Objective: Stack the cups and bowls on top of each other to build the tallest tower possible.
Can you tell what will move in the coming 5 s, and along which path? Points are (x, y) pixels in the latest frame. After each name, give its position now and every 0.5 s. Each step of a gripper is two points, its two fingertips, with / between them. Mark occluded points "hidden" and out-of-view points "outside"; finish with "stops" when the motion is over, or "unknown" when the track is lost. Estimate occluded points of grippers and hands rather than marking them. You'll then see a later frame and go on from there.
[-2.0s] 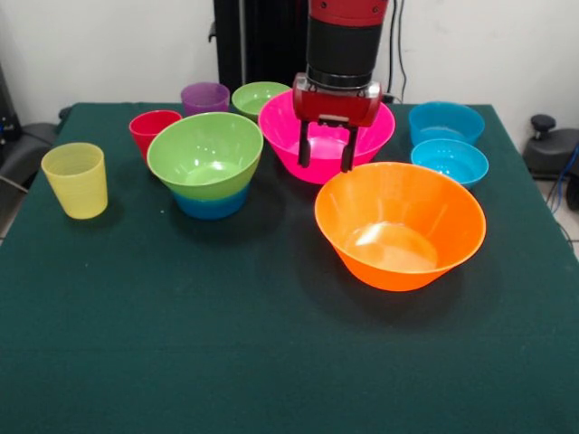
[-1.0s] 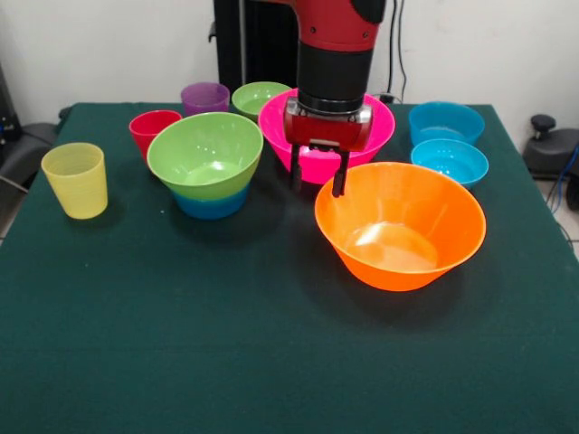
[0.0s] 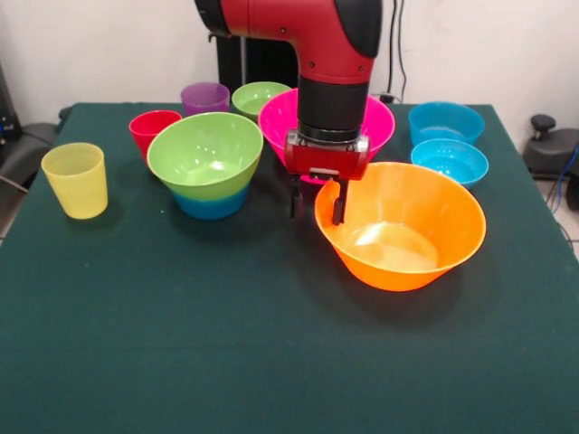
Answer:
large orange bowl: (400, 225) (394, 224) (385, 211) (395, 231) (394, 231) (390, 221) (366, 146) (342, 77) (326, 45) (288, 48) (262, 76)
gripper: (336, 223)/(305, 220) (336, 228)/(306, 225) (335, 240)/(306, 237) (332, 240)/(322, 239) (332, 240)/(322, 239) (326, 211)/(325, 211) (303, 134)/(303, 134) (275, 60)/(275, 60) (267, 9)/(267, 9) (222, 21)/(222, 21) (195, 63)/(195, 63)

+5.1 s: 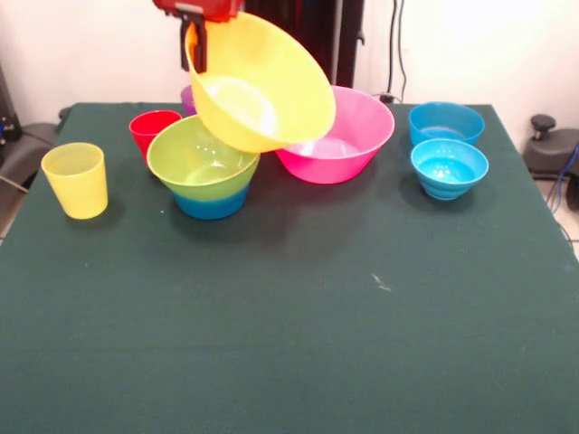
large orange bowl: (261, 81) (271, 100) (274, 106) (259, 94) (238, 72) (247, 78) (262, 91) (255, 91) (245, 93) (238, 99) (233, 117)
gripper: (199, 74)/(199, 74) (217, 97)/(217, 97) (216, 101)/(216, 101) (193, 85)/(193, 85) (171, 59)/(171, 59) (188, 72)/(188, 72) (203, 88)/(203, 88) (196, 88)/(196, 88) (184, 89)/(184, 89) (178, 95)/(178, 95) (176, 116)/(176, 116)

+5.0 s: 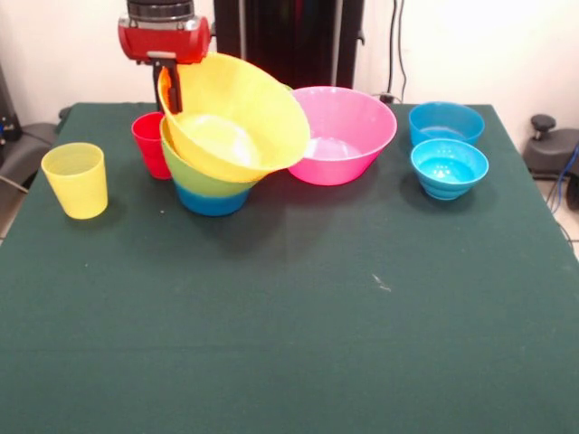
large orange bowl: (233, 117) (223, 128) (219, 127) (214, 124) stops
gripper: (176, 114)/(176, 114) (166, 131)/(166, 131) (163, 132)/(163, 132) (181, 136)/(152, 134) (177, 135)/(148, 134) (153, 116)/(121, 113) (142, 101)/(108, 98) (154, 83)/(120, 81) (203, 69)/(168, 68) (280, 56)/(243, 56) (369, 45)/(334, 44)

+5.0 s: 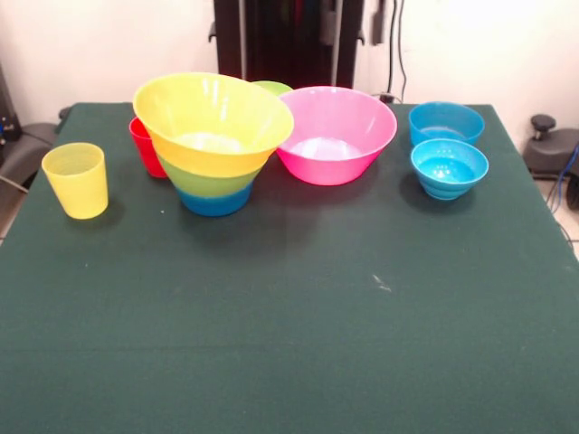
small ribbed blue bowl: (449, 168) (449, 168) (449, 168) (449, 168) (449, 168) (449, 168) (449, 168) (449, 168) (449, 171) (449, 174) (451, 182)
gripper: (369, 45)/(334, 44) (462, 48)/(428, 46) (491, 65)/(459, 63) (452, 100)/(424, 96) (433, 121)/(407, 115) (430, 126)/(405, 119) (424, 139)/(400, 132) (417, 148)/(393, 141) (409, 145)/(403, 144) (407, 145)/(405, 144) (415, 134)/(415, 134)

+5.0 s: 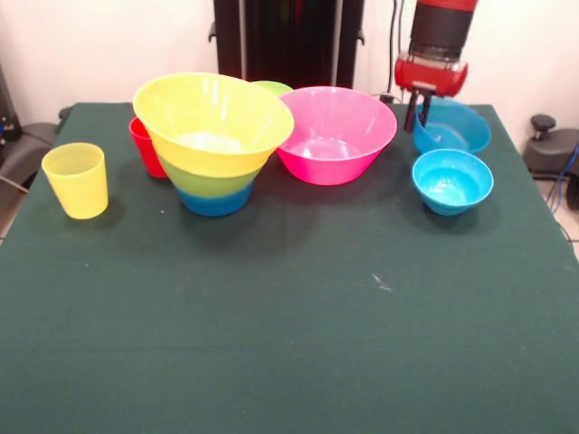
translucent blue bowl: (451, 129) (468, 79) (434, 16) (345, 0) (287, 12) (256, 59) (239, 80) (225, 93) (228, 111) (225, 127) (223, 133)
gripper: (415, 134)/(415, 134) (429, 81)/(429, 81) (393, 17)/(393, 17) outside (248, 12)/(248, 12) (220, 67)/(220, 67) (201, 87)/(201, 87) (191, 101)/(191, 101) (192, 120)/(192, 120) (190, 138)/(190, 138) (193, 144)/(184, 143)

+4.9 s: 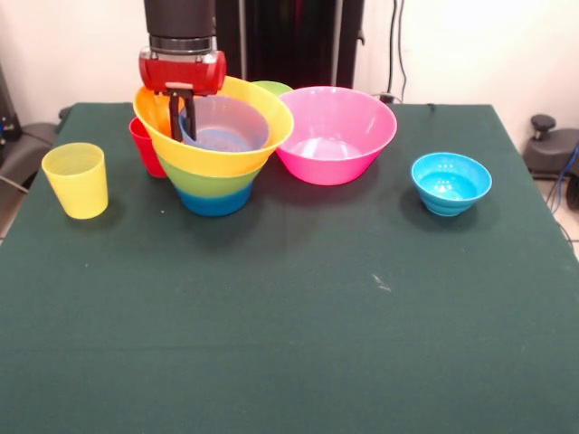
gripper: (190, 143)/(187, 143) (202, 145)/(173, 143) (201, 145)/(173, 142) (193, 137)/(164, 134) (180, 114)/(150, 109) (169, 94)/(137, 89) (198, 71)/(167, 67) (234, 27)/(204, 24) (254, 4)/(225, 0) (295, 17)/(266, 15) (304, 47)/(277, 45)

